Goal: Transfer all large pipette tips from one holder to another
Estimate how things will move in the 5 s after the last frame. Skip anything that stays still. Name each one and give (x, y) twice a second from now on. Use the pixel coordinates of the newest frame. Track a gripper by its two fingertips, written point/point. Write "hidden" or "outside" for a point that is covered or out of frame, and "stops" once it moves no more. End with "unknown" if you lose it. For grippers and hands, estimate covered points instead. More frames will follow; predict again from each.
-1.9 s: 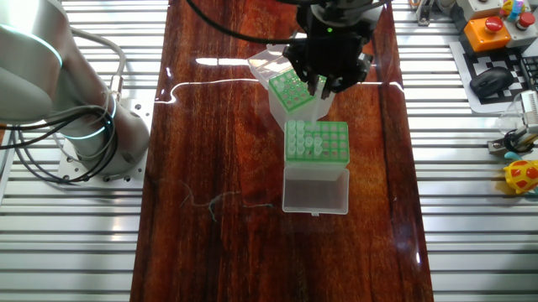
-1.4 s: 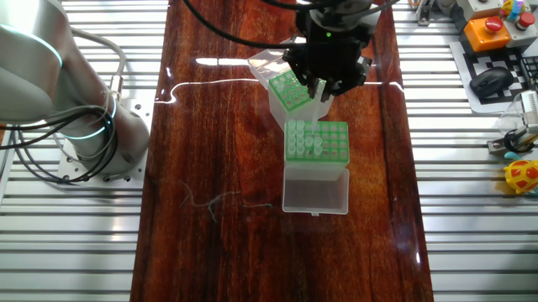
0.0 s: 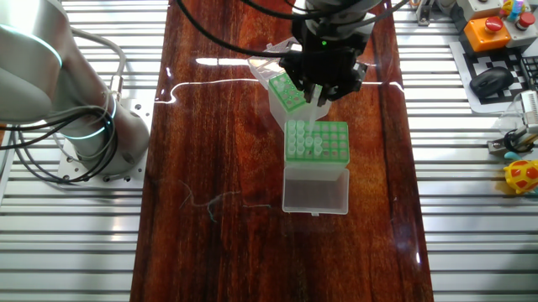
clear large pipette tip: (314, 109) (313, 113) (312, 116) (309, 122) (308, 125) (309, 130) (309, 139) stops
gripper: (312, 100)/(317, 101) (311, 101)/(316, 102) (311, 105)/(316, 106) (309, 112)/(314, 113) (307, 114)/(312, 115) (306, 116)/(311, 117) (305, 116)/(313, 118) (305, 116)/(313, 118) (305, 116)/(313, 118) (305, 116)/(313, 118) (304, 109)/(314, 112)

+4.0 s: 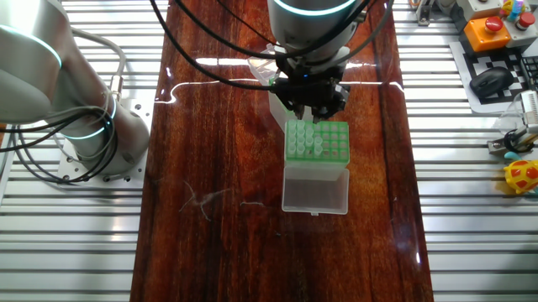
gripper: (305, 116)/(313, 118) (305, 116)/(313, 118) (304, 109)/(314, 112) (306, 85)/(306, 85) (303, 80)/(303, 80) (301, 83)/(301, 83) (291, 78)/(295, 80) (273, 68)/(286, 80) (272, 65)/(285, 80) (279, 76)/(291, 90) (274, 79)/(286, 93)

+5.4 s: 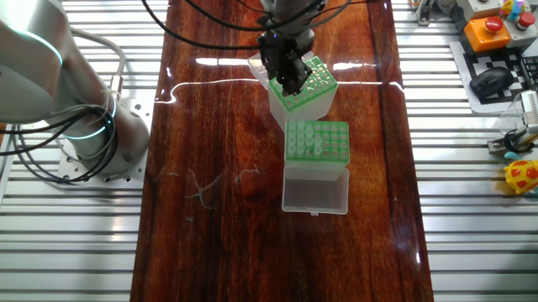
clear large pipette tip: (283, 94) (283, 94) (283, 93) (284, 90) (286, 82) (287, 75) (291, 61) (293, 61) (294, 63) (302, 74) (313, 88)
gripper: (274, 79)/(285, 92) (273, 80)/(284, 94) (273, 83)/(284, 95) (278, 80)/(280, 84) (281, 67)/(284, 71) (286, 59)/(290, 62) (290, 43)/(293, 47) (292, 43)/(296, 47) (293, 44)/(297, 47) (312, 69)/(316, 73) (313, 72)/(317, 76)

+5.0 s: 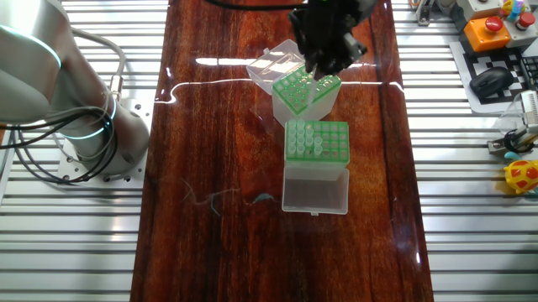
clear large pipette tip: (313, 88) (320, 102) (319, 106) (317, 109) (315, 111) (315, 111) (312, 112) (314, 119) (314, 123) (313, 127) (312, 130)
gripper: (313, 72)/(317, 76) (319, 88)/(323, 92) (319, 88)/(323, 92) (314, 90)/(318, 94) (314, 92)/(318, 96) (313, 91)/(317, 95) (312, 93)/(316, 97) (314, 104)/(318, 108) (313, 108)/(317, 112) (312, 113)/(316, 116) (307, 107)/(321, 120)

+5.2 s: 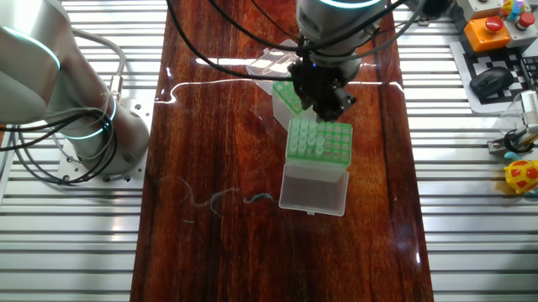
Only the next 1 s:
gripper: (311, 108)/(322, 118) (316, 111)/(316, 111) (336, 124)/(336, 124)

